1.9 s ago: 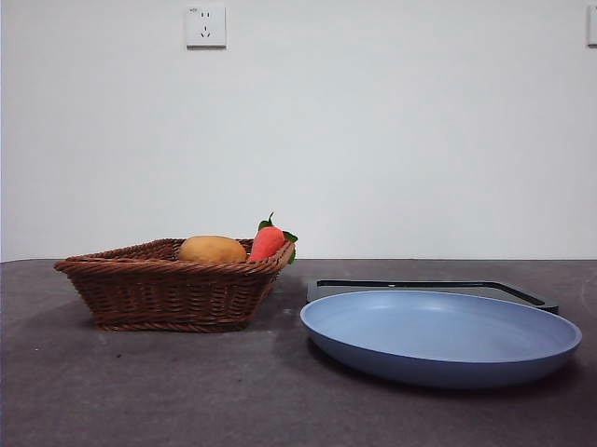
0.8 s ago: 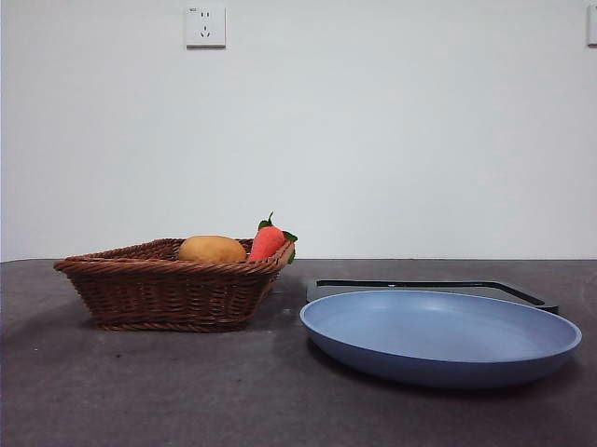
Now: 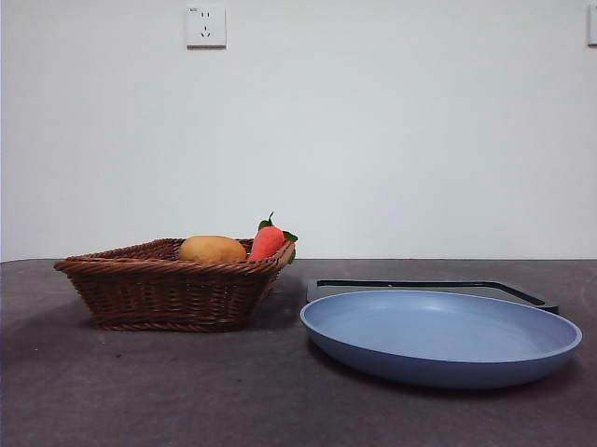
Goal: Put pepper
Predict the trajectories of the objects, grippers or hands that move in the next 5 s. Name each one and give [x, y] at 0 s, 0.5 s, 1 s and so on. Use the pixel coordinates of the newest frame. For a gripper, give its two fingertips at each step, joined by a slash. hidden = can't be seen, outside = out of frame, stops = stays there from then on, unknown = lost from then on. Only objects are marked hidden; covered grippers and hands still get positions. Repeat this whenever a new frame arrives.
blue plate: [440, 338] [440, 338] [440, 338] [438, 338] [430, 337] [470, 180] [486, 120] [479, 113] [479, 112] [478, 113] [454, 182]
green pepper: hidden hidden hidden hidden hidden hidden hidden hidden hidden [196, 250] [269, 116]
left gripper: outside outside outside outside outside [49, 132]/[103, 93] [135, 230]/[192, 222] [153, 274]/[201, 270] [172, 277]/[194, 276] [179, 249]/[200, 253] [247, 117]/[277, 115]
right gripper: outside outside [527, 231]/[580, 251] [513, 314]/[560, 323] [519, 327]/[528, 325] [561, 166]/[569, 168] [585, 107]/[593, 110] [577, 102]/[586, 105] [576, 102]/[585, 105] [576, 104]/[584, 107] [544, 175]/[552, 175]

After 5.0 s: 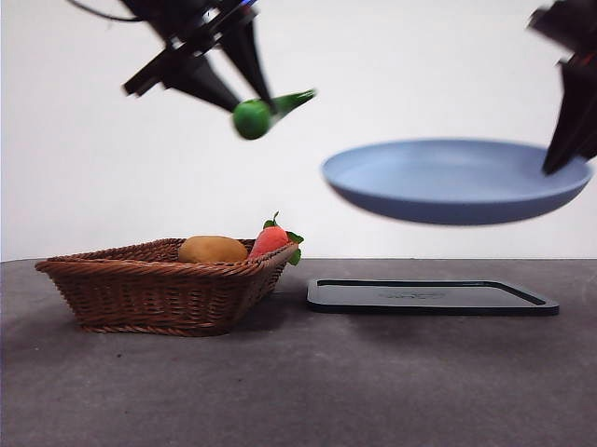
blue plate: [456, 181] [392, 218] [385, 210] [420, 218] [426, 258] [421, 277] [420, 281] stops
green pepper: [267, 113] [325, 198] [329, 197] [372, 207] [392, 252] [392, 271] stops
left gripper: [244, 114]/[274, 112] [308, 196]/[332, 200] [306, 201]/[346, 205] [281, 66]/[322, 47] outside outside outside outside outside outside outside
right gripper: [547, 173]/[554, 174] [486, 207]/[493, 206] [480, 207]/[488, 206] [511, 217]/[519, 217] [503, 259]/[510, 260] [491, 278]/[499, 281] [490, 251]/[515, 262] [520, 59]/[546, 71] outside outside outside

